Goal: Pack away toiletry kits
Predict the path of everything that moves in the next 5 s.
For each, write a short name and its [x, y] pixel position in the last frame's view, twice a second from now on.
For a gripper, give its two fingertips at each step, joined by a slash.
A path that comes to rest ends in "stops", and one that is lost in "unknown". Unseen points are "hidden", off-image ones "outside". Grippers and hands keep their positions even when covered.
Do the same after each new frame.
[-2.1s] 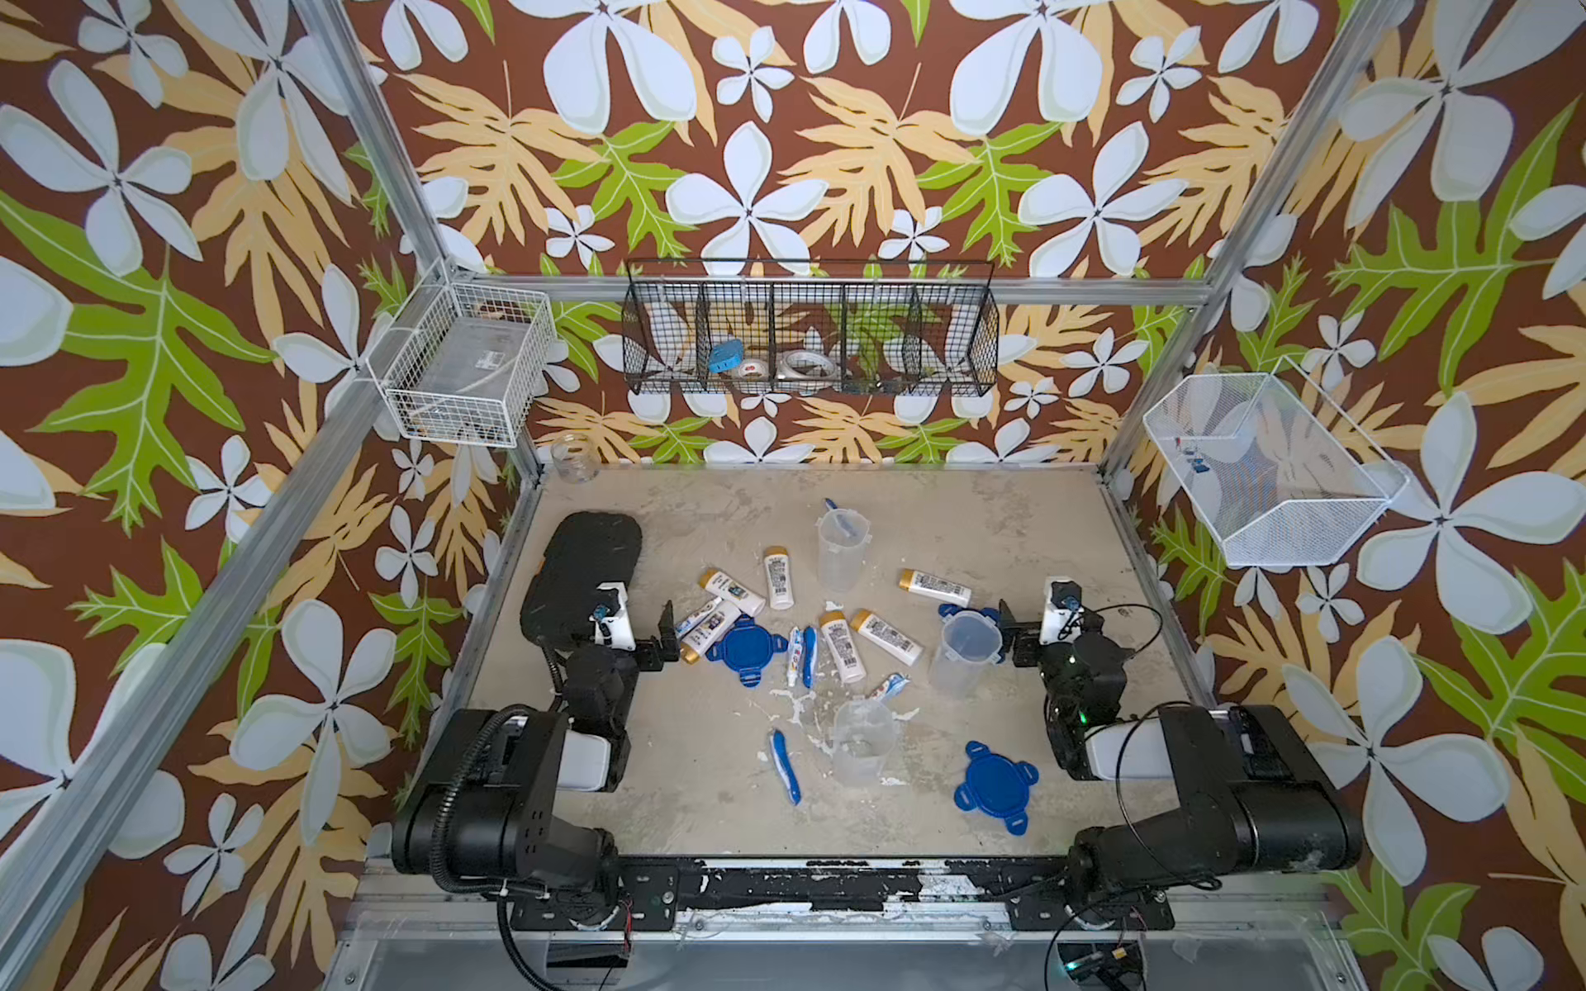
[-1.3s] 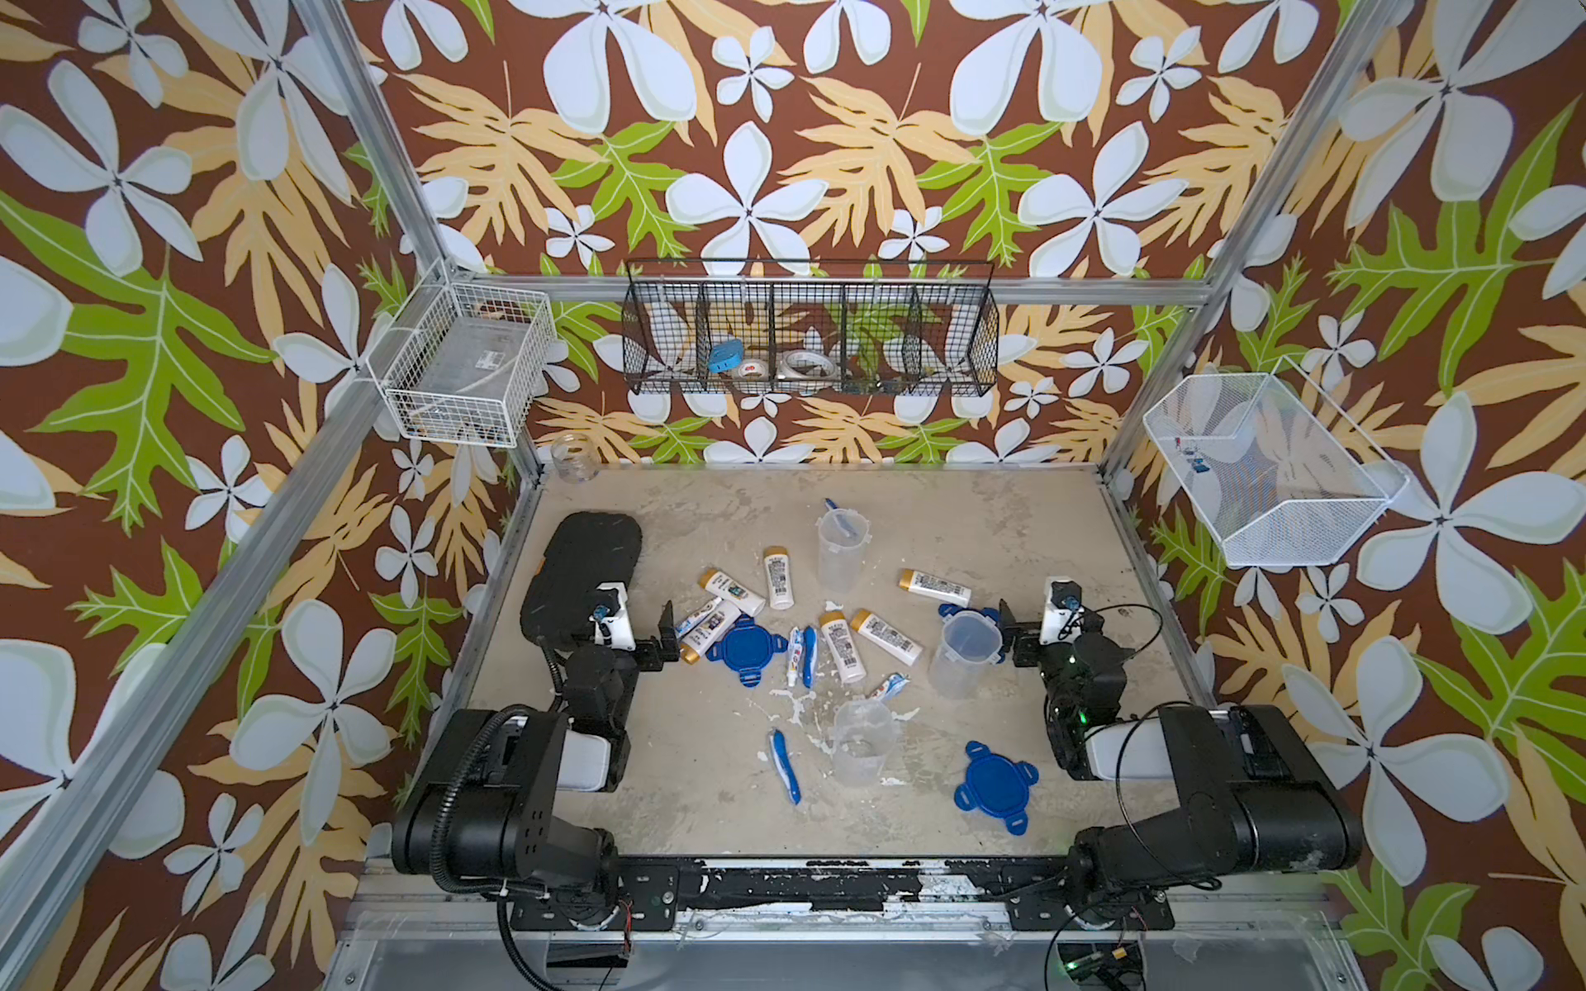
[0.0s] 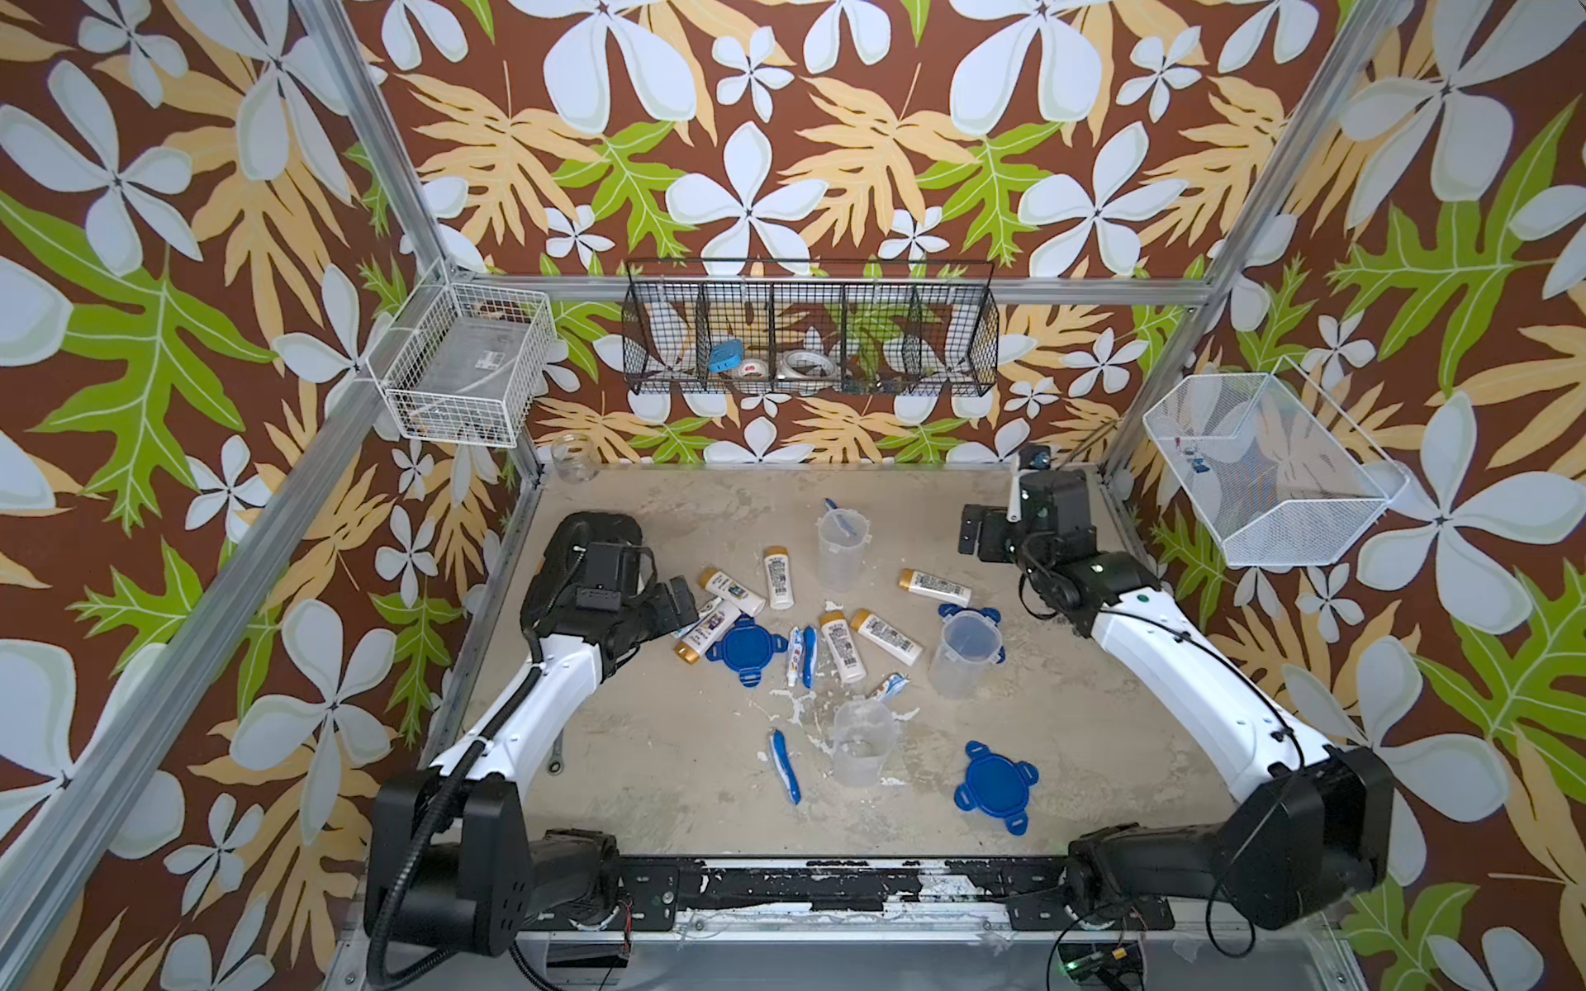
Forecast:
white bottle with orange cap: [842, 647] [842, 647] [842, 647] [842, 647] hidden hidden [813, 615] [813, 630] [812, 632] [825, 646] [849, 670]
robot's left gripper: [636, 622]/[692, 599] [708, 625]/[759, 622] [799, 634]/[842, 636] [823, 649]/[868, 653] [807, 653]/[840, 660] [810, 656]/[815, 657] [806, 630]/[817, 634] [810, 642]/[820, 647] [810, 641]/[820, 646] [787, 633]/[838, 662] [742, 644]/[795, 652]
robot's right gripper: [964, 514]/[1030, 518] [897, 580]/[956, 562] [893, 586]/[946, 567] [925, 573]/[983, 558] [934, 565]/[993, 552] [938, 573]/[995, 560] [888, 593]/[928, 584] [816, 617]/[838, 610] [810, 613]/[819, 612] [825, 611]/[832, 607] [874, 668]/[882, 658]

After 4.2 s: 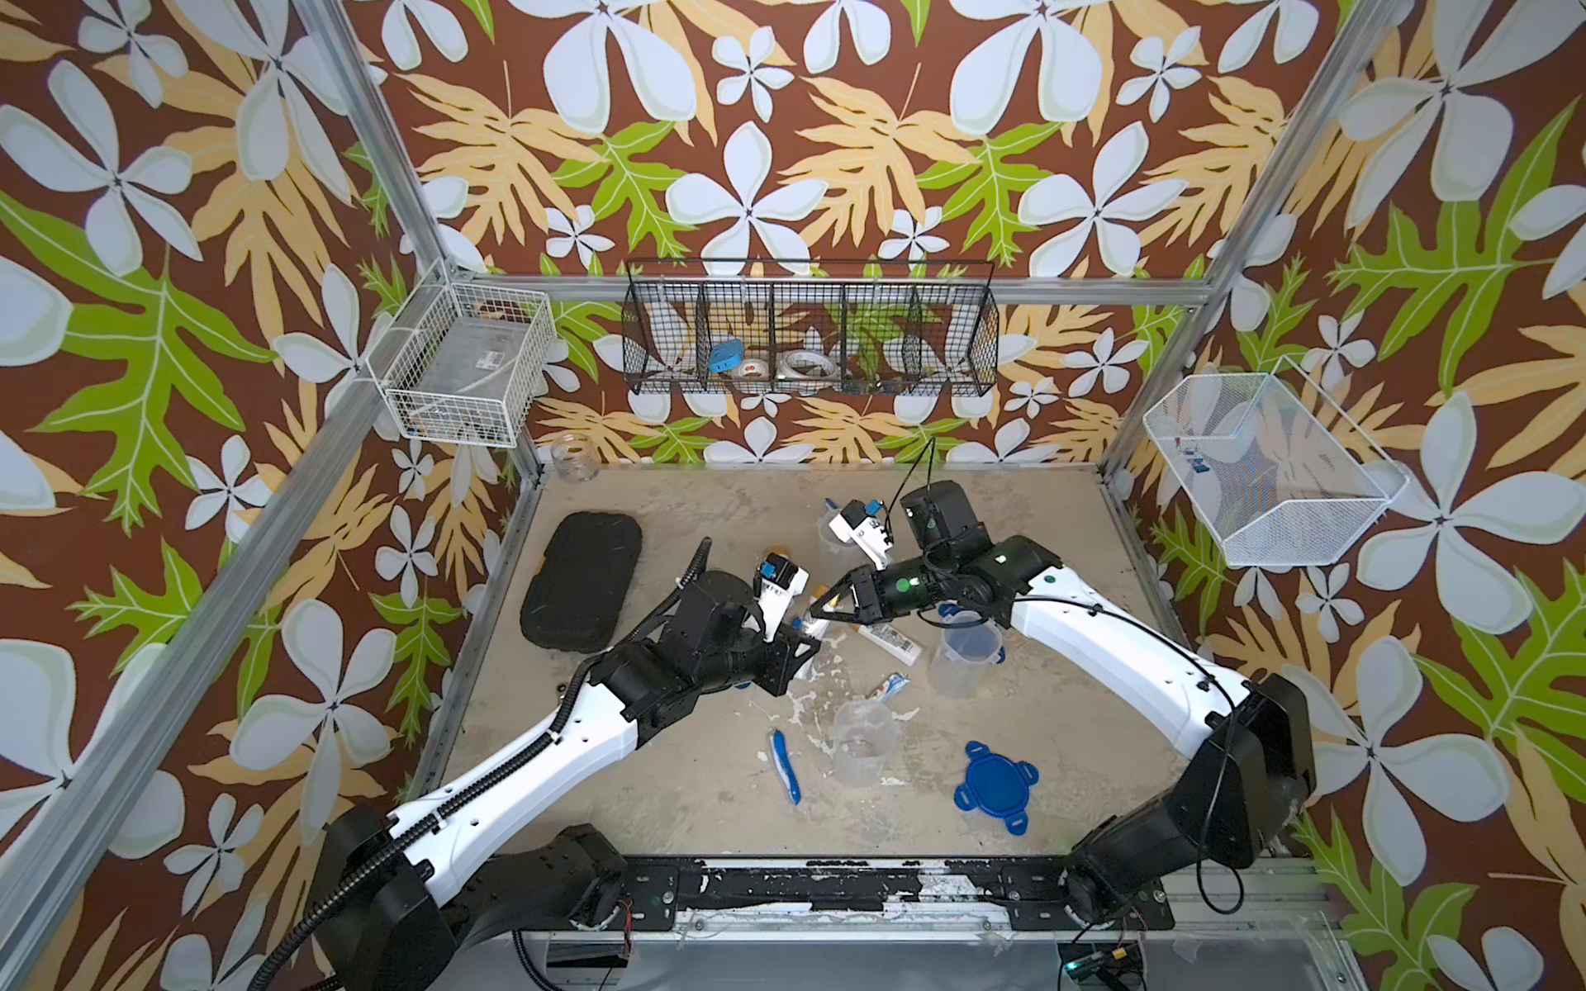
white bottle with orange cap: [810, 632] [834, 656] [858, 680] [875, 702] [865, 720] [855, 738] stops
robot's left gripper: [807, 638]/[818, 644] [770, 645]/[822, 668] [742, 639]/[797, 642] [746, 603]/[790, 595] [727, 592]/[765, 584] [729, 603]/[762, 592] [718, 598]/[742, 592] [725, 606]/[733, 605] [743, 601]/[754, 603] [786, 616]/[796, 621] [796, 621]/[807, 628]
robot's right gripper: [814, 613]/[819, 612] [851, 625]/[859, 619] [875, 689]/[883, 678] [873, 703]/[881, 691] [871, 714]/[886, 693] [868, 717]/[894, 680] [861, 697]/[897, 653] [880, 625]/[920, 602] [833, 597]/[868, 588] [779, 603]/[808, 596] [786, 602]/[793, 601]

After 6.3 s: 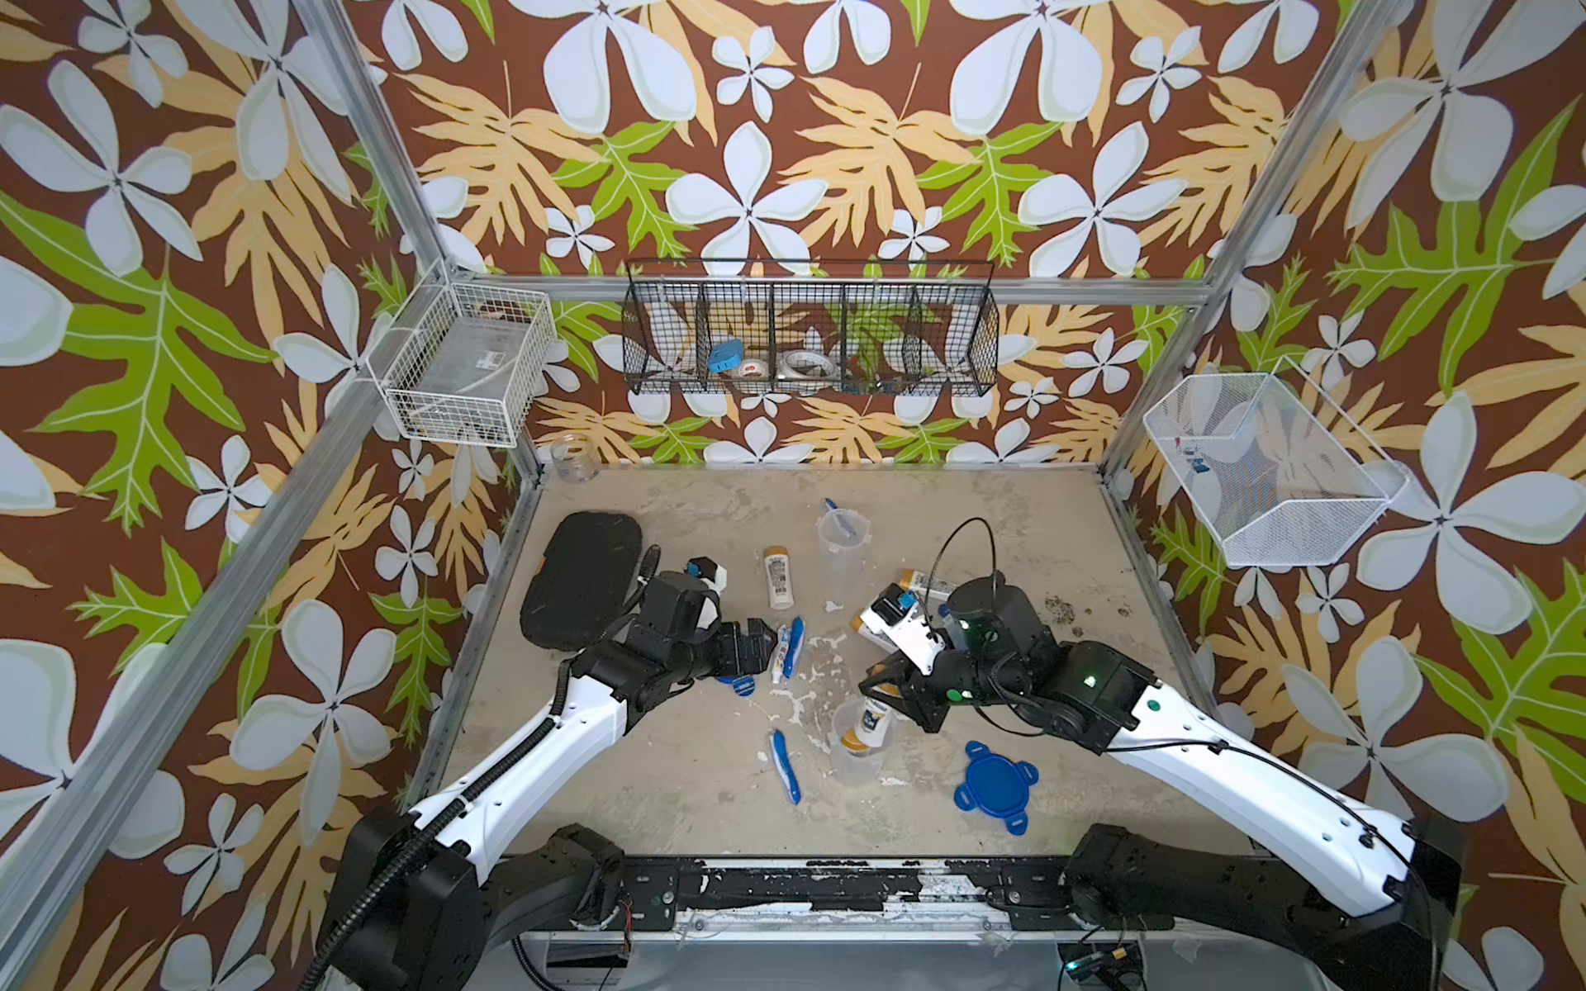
blue folding toothbrush: [786, 766] [786, 766] [786, 766] [786, 766] [772, 767] [761, 768] hidden [797, 686] [808, 684] [836, 680] [863, 678]
robot's left gripper: [719, 641]/[775, 638] [720, 642]/[776, 639] [723, 643]/[779, 640] [727, 760]/[780, 757] [750, 773]/[785, 777] [755, 775]/[761, 777] [781, 709]/[789, 711] [790, 681]/[798, 684] [805, 680]/[812, 683] [789, 668]/[822, 683] [760, 676]/[800, 687]
robot's right gripper: [861, 687]/[868, 676] [858, 671]/[867, 659] [858, 687]/[866, 675] [851, 697]/[870, 666] [865, 681]/[902, 640] [869, 657]/[909, 624] [847, 674]/[878, 643] [807, 661]/[837, 636] [798, 657]/[813, 645] [812, 644]/[817, 640] [847, 651]/[851, 646]

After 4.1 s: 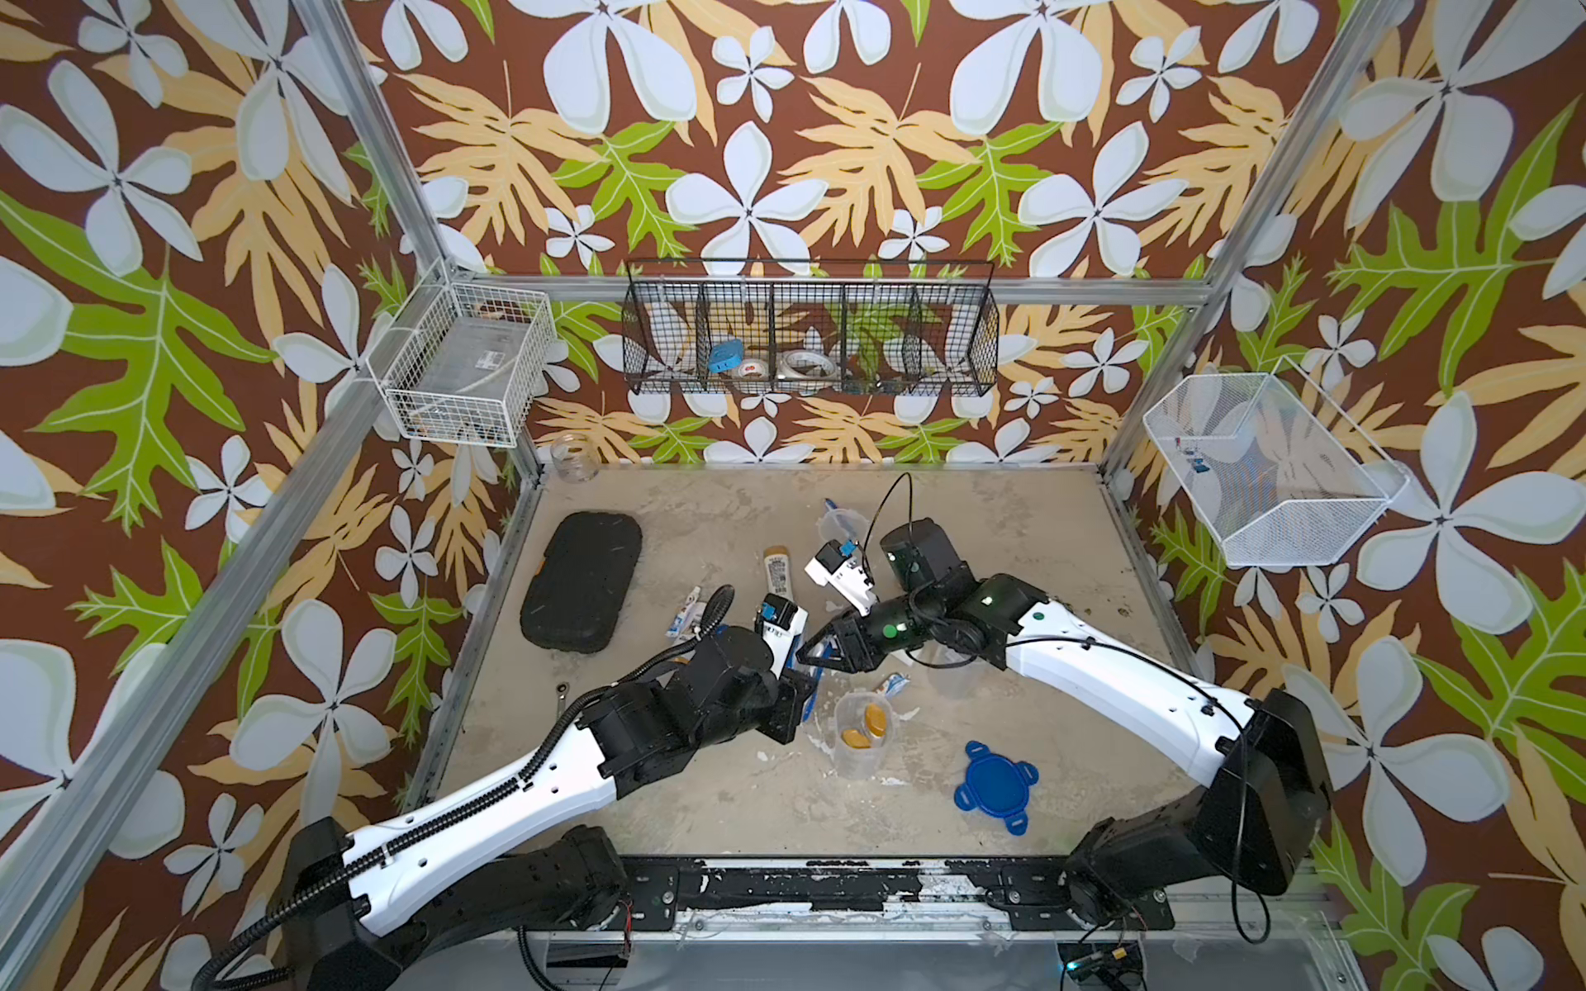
blue folding toothbrush: [810, 684] [843, 679] [864, 679] [869, 686] [872, 693] [868, 700] [865, 709] [865, 721] [865, 726] hidden hidden
robot's left gripper: [806, 680]/[814, 683] [778, 670]/[816, 685] [762, 679]/[801, 690] [757, 674]/[796, 683] [753, 675]/[791, 682] [754, 675]/[792, 682] [752, 672]/[790, 680] [751, 672]/[789, 680] [752, 671]/[790, 678] [762, 666]/[800, 676] [817, 684]/[856, 703]
robot's right gripper: [800, 657]/[809, 649] [821, 636]/[826, 632] [851, 656]/[856, 651] [849, 659]/[853, 653] [851, 664]/[856, 659] [846, 674]/[858, 659] [847, 678]/[860, 661] [846, 696]/[870, 664] [849, 714]/[879, 675] [847, 726]/[883, 682] [849, 731]/[881, 681]

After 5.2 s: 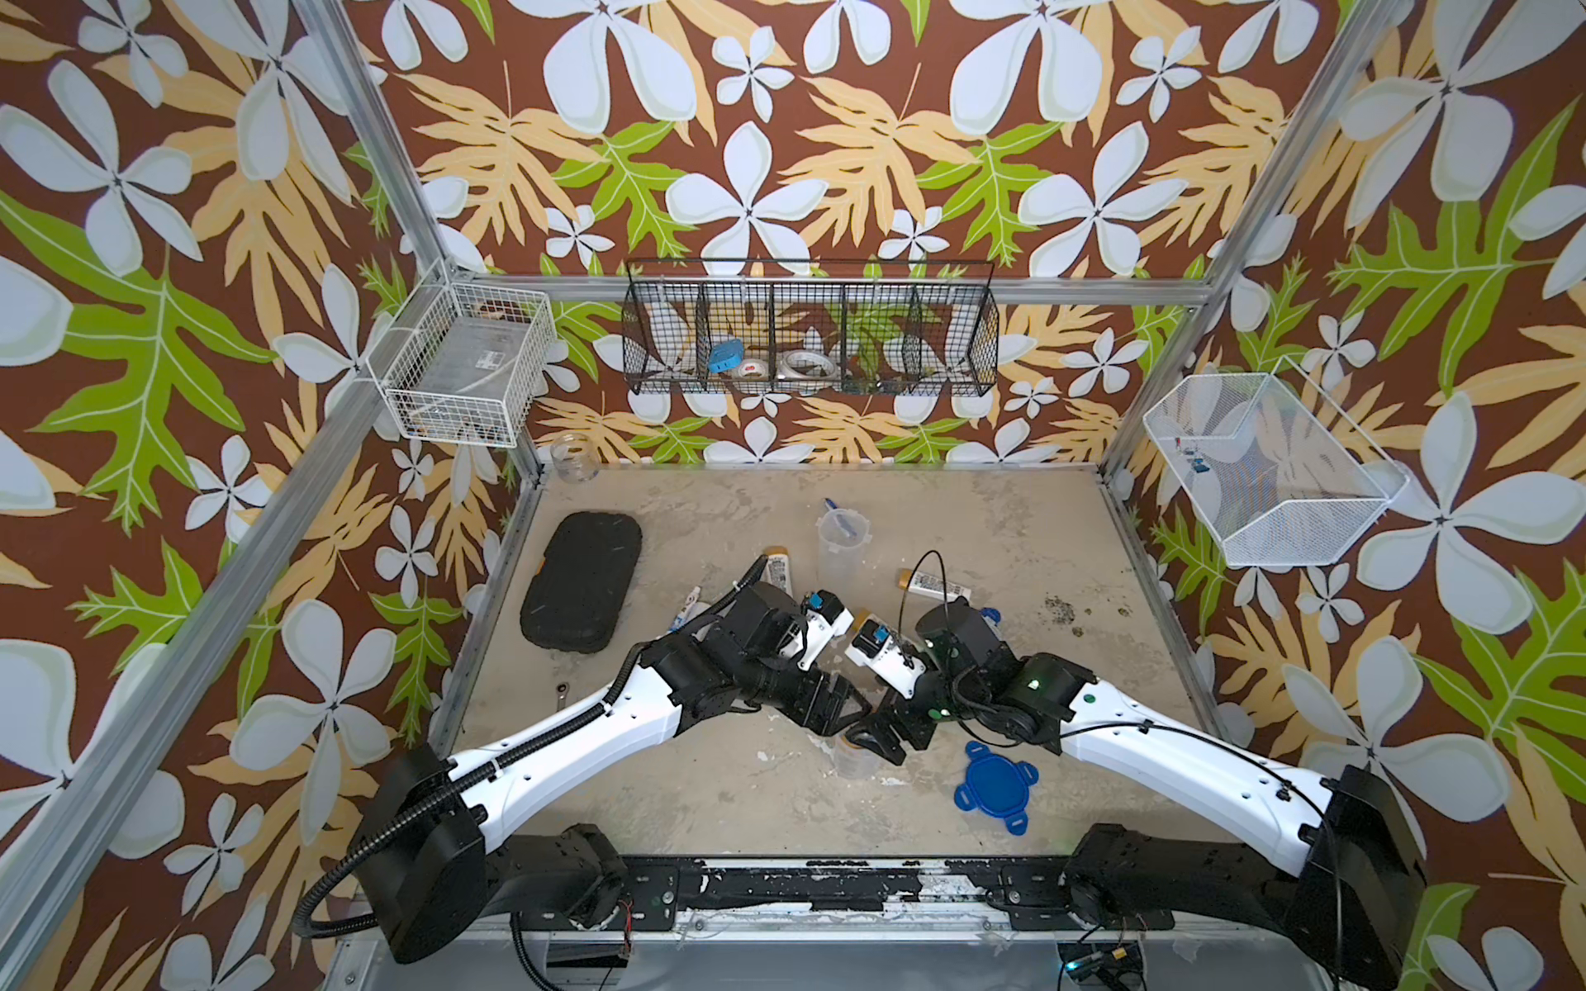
small toothpaste tube: hidden hidden hidden hidden [778, 657] [778, 657] hidden hidden [803, 641] [818, 654] [850, 682]
robot's left gripper: [830, 686]/[869, 711] [832, 688]/[874, 722] [830, 683]/[873, 717] [774, 652]/[810, 659] [765, 651]/[785, 653] [768, 656]/[781, 657] [777, 644]/[780, 645] [790, 641]/[793, 642] [811, 648]/[814, 650] [794, 644]/[826, 661] [759, 658]/[801, 665]
robot's right gripper: [848, 735]/[877, 683] [847, 743]/[873, 690] [849, 733]/[872, 684] [842, 678]/[875, 635] [844, 663]/[877, 632] [854, 653]/[887, 627] [862, 637]/[895, 617] [828, 624]/[852, 613] [803, 632]/[815, 625] [821, 625]/[823, 624] [858, 674]/[860, 672]

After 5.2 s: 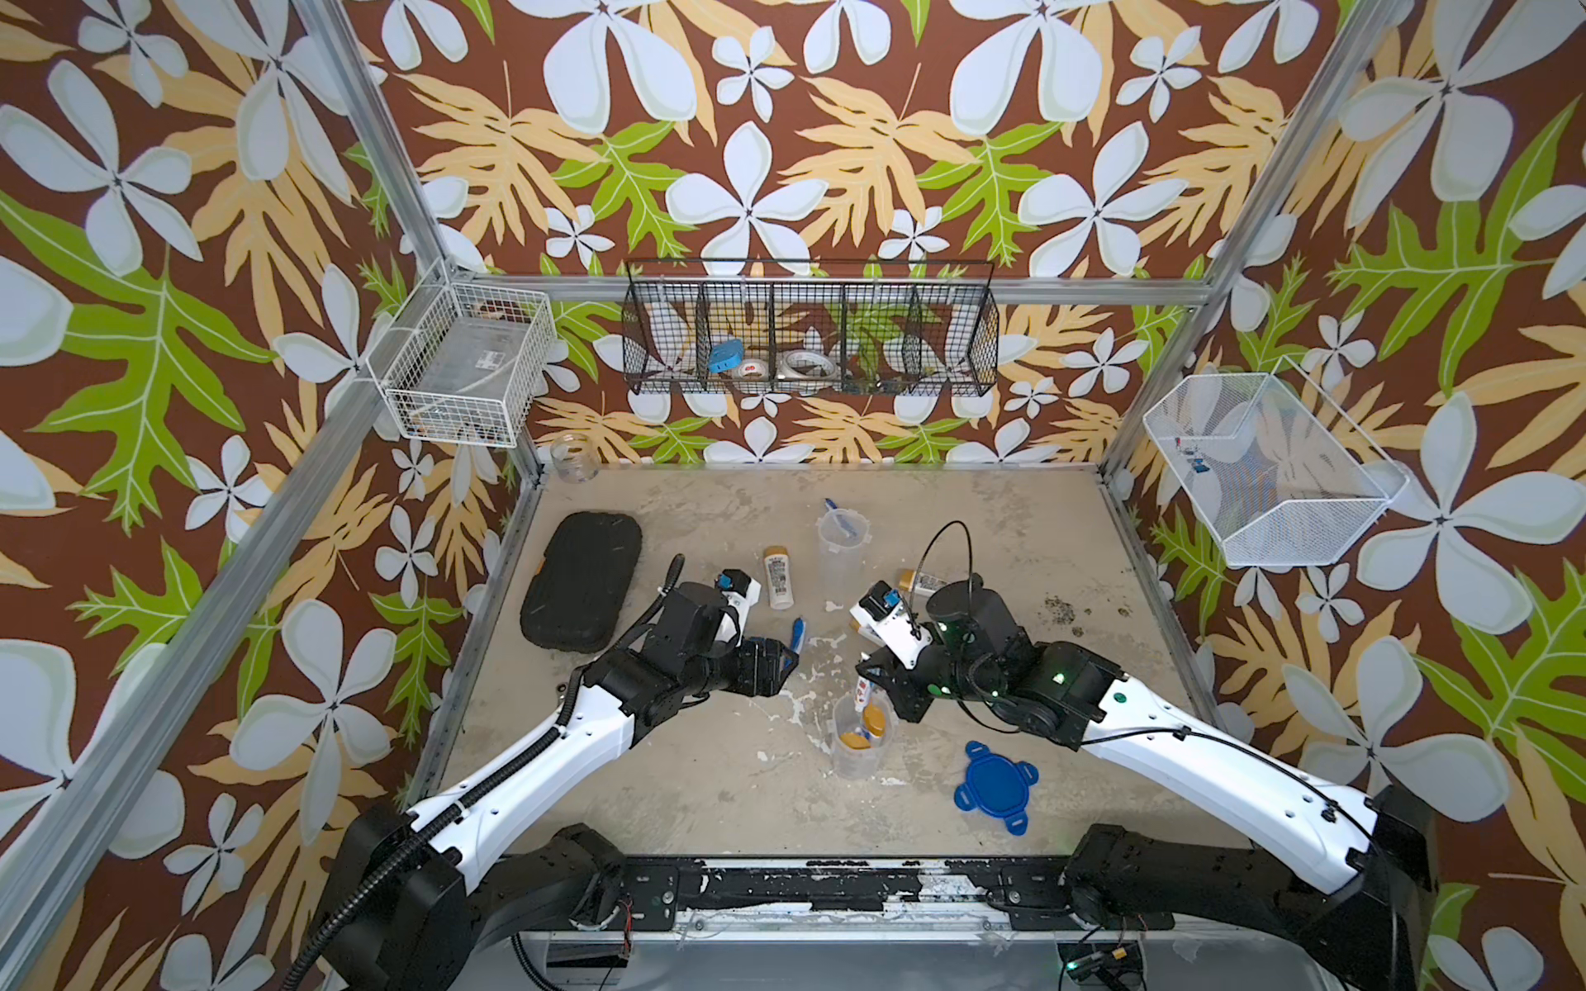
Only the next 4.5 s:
small toothpaste tube: [862, 694] [857, 710] [852, 722] stops
robot's left gripper: [753, 653]/[797, 659] [751, 648]/[794, 655] [751, 638]/[795, 643] [745, 616]/[788, 620] [701, 658]/[760, 663] [708, 655]/[765, 659] [707, 654]/[762, 658] [707, 661]/[758, 666] [706, 662]/[757, 666] [732, 637]/[789, 646]
robot's right gripper: [859, 668]/[861, 666] [848, 697]/[862, 677] [844, 662]/[872, 630] [857, 633]/[903, 604] [857, 624]/[905, 598] [861, 628]/[909, 602] [865, 625]/[914, 600] [869, 624]/[918, 600] [878, 614]/[928, 589] [913, 606]/[966, 589]

